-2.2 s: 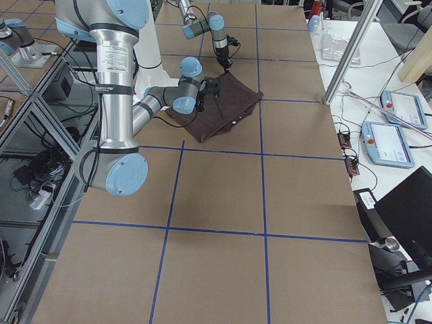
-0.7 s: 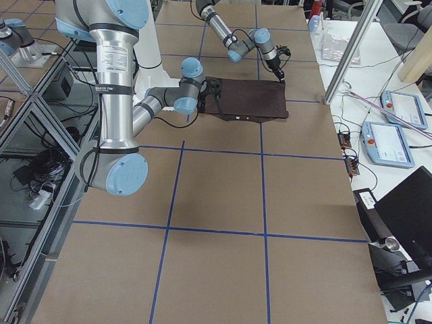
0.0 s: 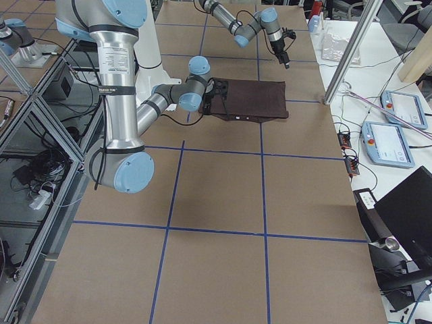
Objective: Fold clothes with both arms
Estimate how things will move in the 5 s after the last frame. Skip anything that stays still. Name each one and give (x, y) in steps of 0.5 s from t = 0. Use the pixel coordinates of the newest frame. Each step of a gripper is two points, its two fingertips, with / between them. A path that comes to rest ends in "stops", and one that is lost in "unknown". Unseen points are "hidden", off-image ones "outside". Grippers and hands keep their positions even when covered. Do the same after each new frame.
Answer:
robot's left gripper: (282, 65)/(288, 70) (269, 52)/(273, 56) (264, 50)/(268, 55) stops
robot's right gripper: (211, 98)/(208, 114) (220, 96)/(218, 108) (209, 100)/(209, 110) (206, 106)/(206, 114) (206, 107)/(206, 115) (205, 109)/(206, 118) (207, 111)/(207, 120) (205, 118)/(205, 127) (212, 110)/(213, 119) (218, 106)/(219, 115) (214, 108)/(215, 117)

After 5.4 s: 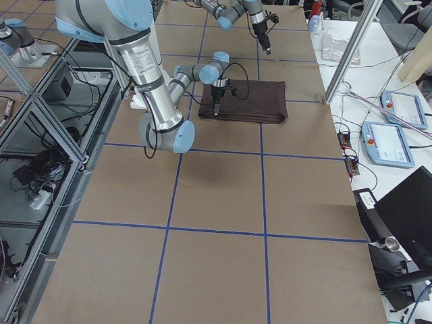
robot's left gripper: (264, 51)/(268, 55) (265, 51)/(269, 55) (265, 51)/(268, 55) (264, 51)/(268, 55) (241, 59)/(247, 62) (212, 70)/(218, 74) (202, 76)/(208, 81) (204, 78)/(210, 82) (206, 78)/(210, 82) (208, 79)/(208, 79) (207, 77)/(207, 77)
robot's right gripper: (214, 109)/(215, 118) (214, 112)/(215, 120) (216, 117)/(216, 125) (224, 115)/(225, 126) (228, 98)/(228, 110) (224, 91)/(223, 104) (222, 90)/(221, 103) (222, 90)/(221, 103) (223, 90)/(221, 102) (223, 89)/(221, 102) (220, 90)/(215, 102)

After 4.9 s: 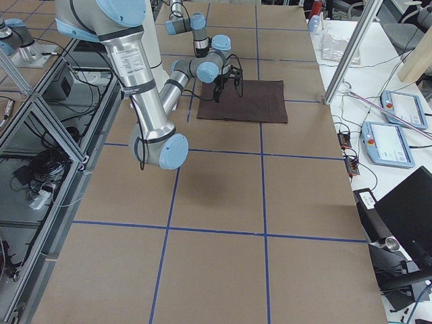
robot's right gripper: (221, 89)/(216, 102) (210, 97)/(202, 107) (210, 105)/(201, 114) (209, 108)/(201, 117) (208, 109)/(200, 119) (207, 111)/(199, 120) (207, 111)/(199, 120) (208, 110)/(201, 118) (207, 112)/(205, 115) (207, 111)/(206, 111) (204, 106)/(203, 106)

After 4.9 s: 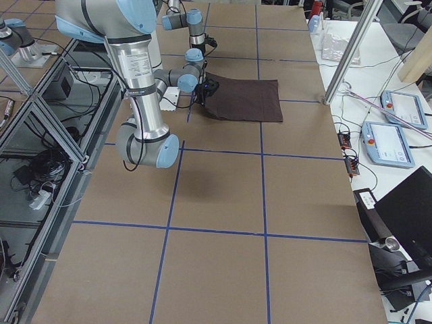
dark brown shirt: (241, 99) (234, 97) (233, 95) (241, 96) (246, 97) stops
robot's left gripper: (204, 75)/(204, 75) (189, 68)/(189, 68) (199, 63)/(199, 64) (229, 62)/(229, 62) (259, 65)/(261, 67) (269, 53)/(275, 59) (268, 43)/(271, 49) (271, 12)/(270, 19) outside outside/(249, 3) outside/(244, 3)
robot's right gripper: (205, 106)/(204, 107) (195, 101)/(195, 102) (210, 96)/(209, 97) (238, 98)/(237, 98) (266, 103)/(264, 105) (282, 99)/(276, 110) (285, 103)/(281, 116) (289, 148)/(291, 166) (253, 214)/(257, 240) (237, 224)/(240, 251) (239, 220)/(241, 247)

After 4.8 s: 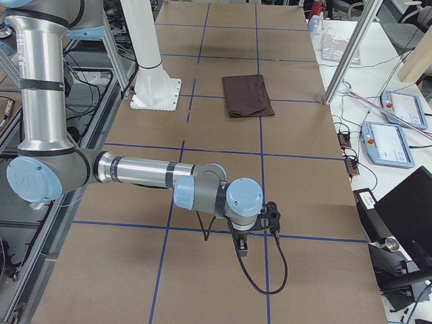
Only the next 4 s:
robot's left gripper: outside/(246, 3) outside/(242, 0) outside stops
robot's right gripper: (238, 221)/(240, 248) (239, 220)/(241, 246) (240, 219)/(240, 246) (241, 216)/(240, 243) (242, 204)/(240, 228) (243, 202)/(241, 225) stops

